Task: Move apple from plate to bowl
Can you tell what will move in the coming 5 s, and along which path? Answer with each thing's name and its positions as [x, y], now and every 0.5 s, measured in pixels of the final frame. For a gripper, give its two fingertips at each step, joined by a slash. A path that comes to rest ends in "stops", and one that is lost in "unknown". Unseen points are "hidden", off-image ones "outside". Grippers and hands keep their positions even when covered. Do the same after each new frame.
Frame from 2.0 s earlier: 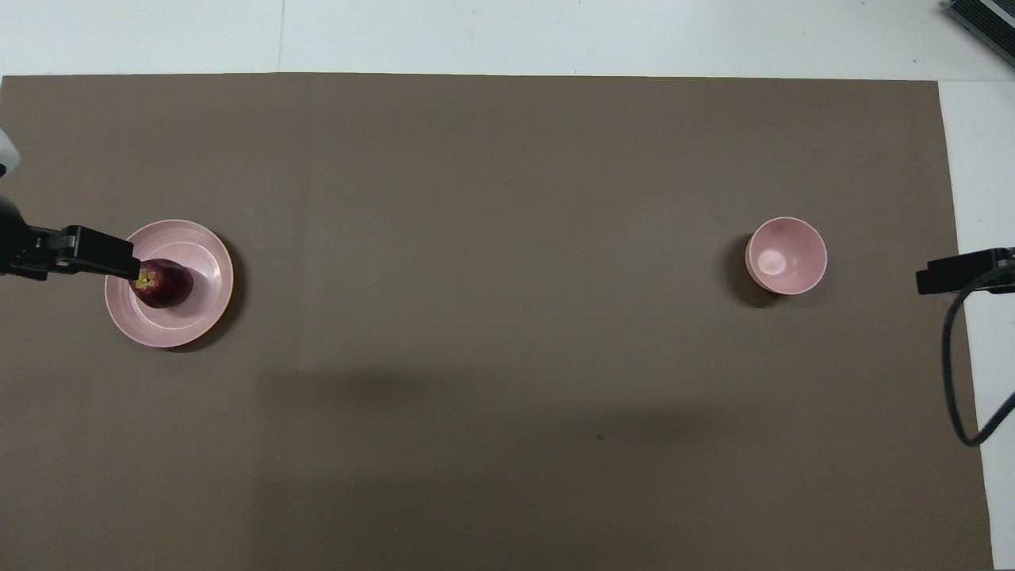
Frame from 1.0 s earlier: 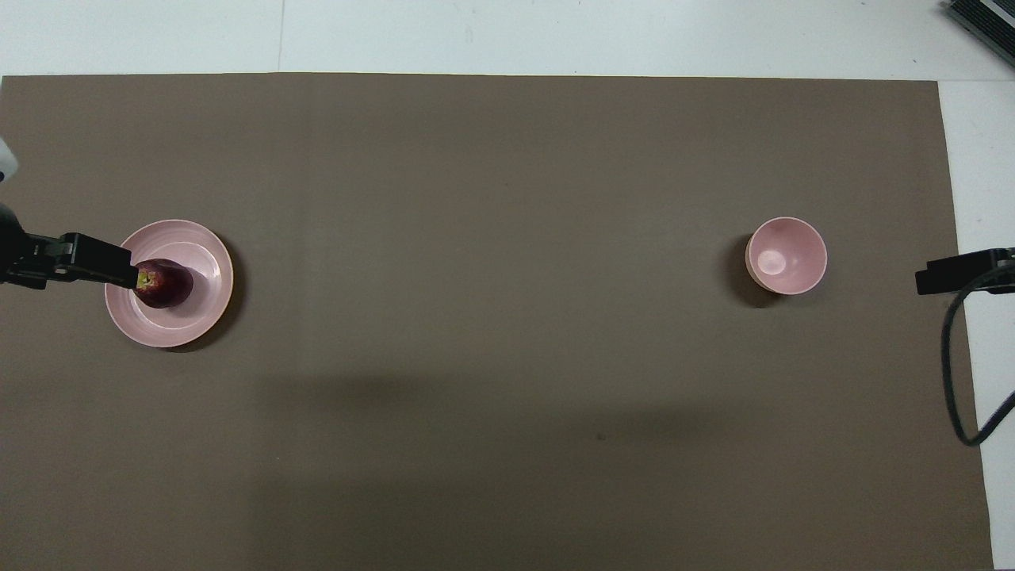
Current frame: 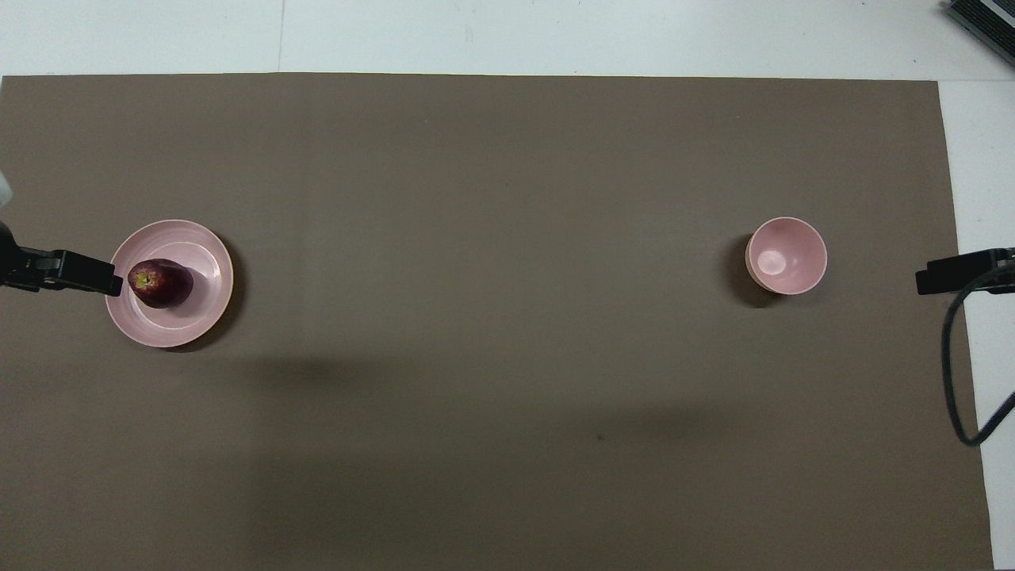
dark red apple: [162, 282] [162, 282] [162, 282] [162, 282] [162, 282] [162, 282] [163, 278] [168, 269] [177, 257] [185, 244] [308, 285]
robot's left gripper: [112, 286]/[35, 282] [128, 288]/[59, 283] [168, 281]/[107, 276] [178, 284]/[120, 279] [187, 290]/[132, 285] [184, 290]/[139, 285] [188, 288]/[143, 284] [184, 272]/[137, 266] [165, 264]/[116, 257] [211, 245]/[157, 250] [332, 278]/[284, 303]
robot's right gripper: outside/[927, 283] outside/[927, 283] outside/[927, 283] outside/[927, 283] outside/[927, 283] outside/[927, 283] outside/[927, 283] outside/[931, 285] [940, 290]/[866, 290] [835, 294]/[784, 291] [787, 292]/[753, 288]

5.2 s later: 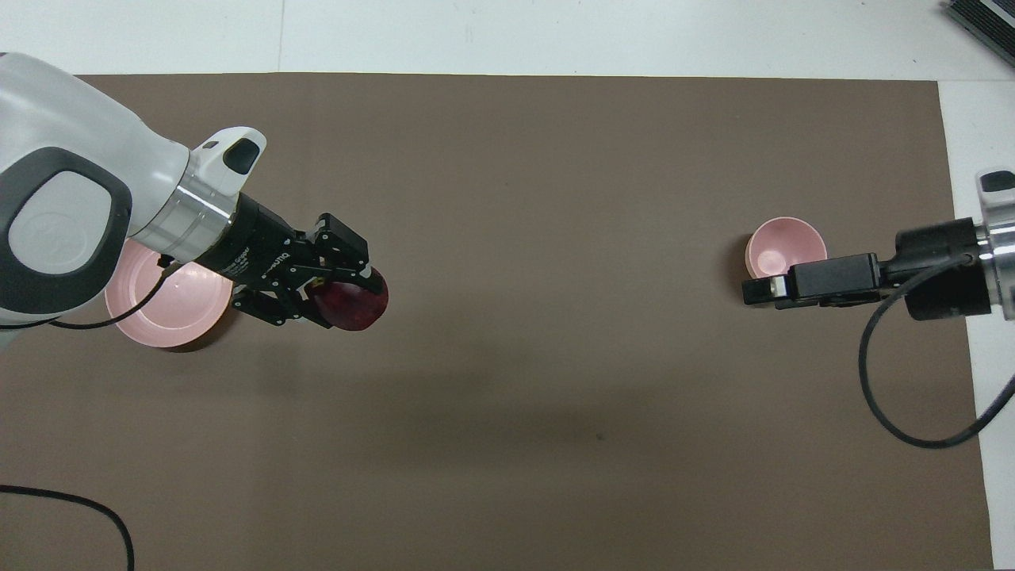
dark red apple: [352, 300] [426, 316] [512, 302] [567, 306] [598, 318] [663, 369] [727, 396] [749, 391] [753, 390] [753, 390] [770, 378]
robot's left gripper: [379, 287]/[334, 319] [475, 302]/[431, 346] [540, 269]/[507, 333] [598, 274]/[566, 345] [652, 299]/[628, 381] [731, 353]/[711, 438] [758, 352]/[745, 439] [777, 346]/[766, 435] [779, 345]/[768, 434] [777, 340]/[766, 436] [742, 327]/[723, 426]
robot's right gripper: [775, 298]/[746, 293] [749, 333]/[735, 325] [745, 362]/[748, 353] [745, 371]/[752, 362] [742, 370]/[752, 358] [732, 363]/[741, 349] [730, 366]/[738, 352] [729, 385]/[735, 376] [733, 389]/[738, 381] [732, 391]/[734, 383] [755, 381]/[747, 371]

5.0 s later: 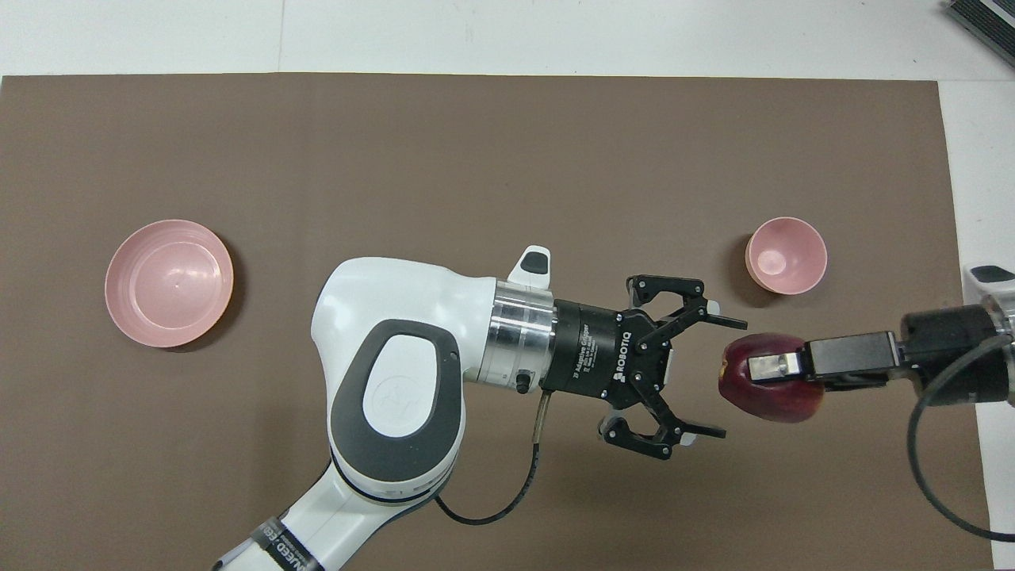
dark red apple: [771, 377] [805, 327] [813, 288] hidden hidden hidden hidden hidden [783, 255] stops
robot's left gripper: [740, 328]/[721, 426] [692, 331]/[660, 413] [644, 336]/[598, 399] [557, 321]/[504, 366] [463, 289]/[407, 322] [388, 266]/[326, 279] [308, 261]/[242, 262] [274, 274]/[204, 271] [236, 274]/[161, 274] [156, 292]/[72, 288] [138, 299]/[51, 295]
robot's right gripper: [759, 378]/[749, 369] [803, 334]/[773, 322] [835, 283]/[789, 283] [846, 250]/[795, 264] [819, 240]/[770, 256] [816, 243]/[769, 258] [814, 247]/[768, 262] [811, 252]/[765, 266] [821, 248]/[765, 265] [841, 233]/[778, 246] [873, 257]/[800, 264]

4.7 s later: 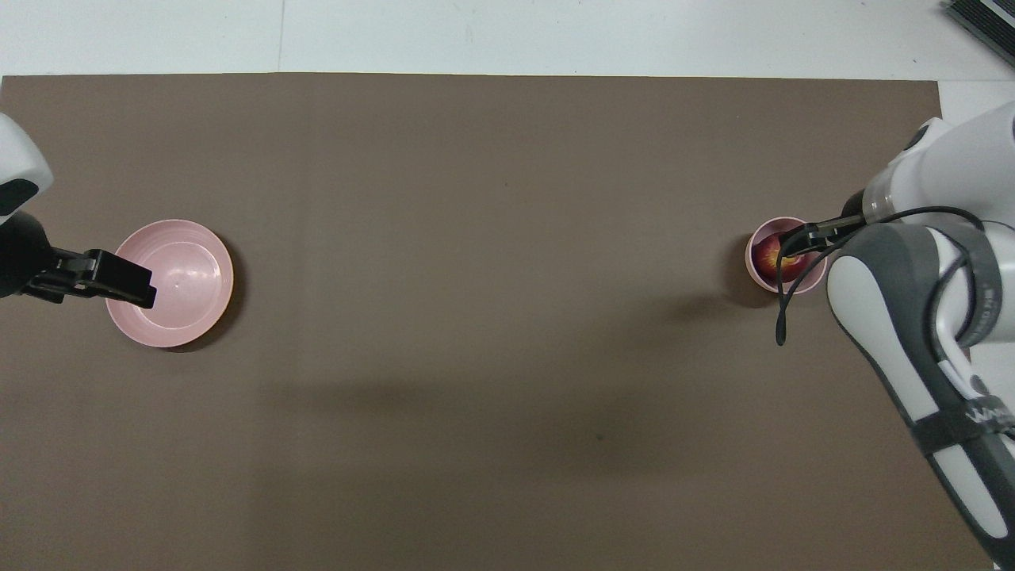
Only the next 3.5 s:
robot's left gripper: [145, 297]/[60, 293] [135, 299]/[47, 295] [132, 299]/[44, 295] [127, 299]/[39, 296] [114, 307]/[22, 303] stops
robot's right gripper: [855, 237]/[789, 248] [862, 266]/[788, 272] [862, 265]/[783, 270] [939, 287]/[847, 289] [976, 292]/[882, 290] [952, 290]/[859, 294] [962, 295]/[870, 300] [991, 296]/[897, 304]

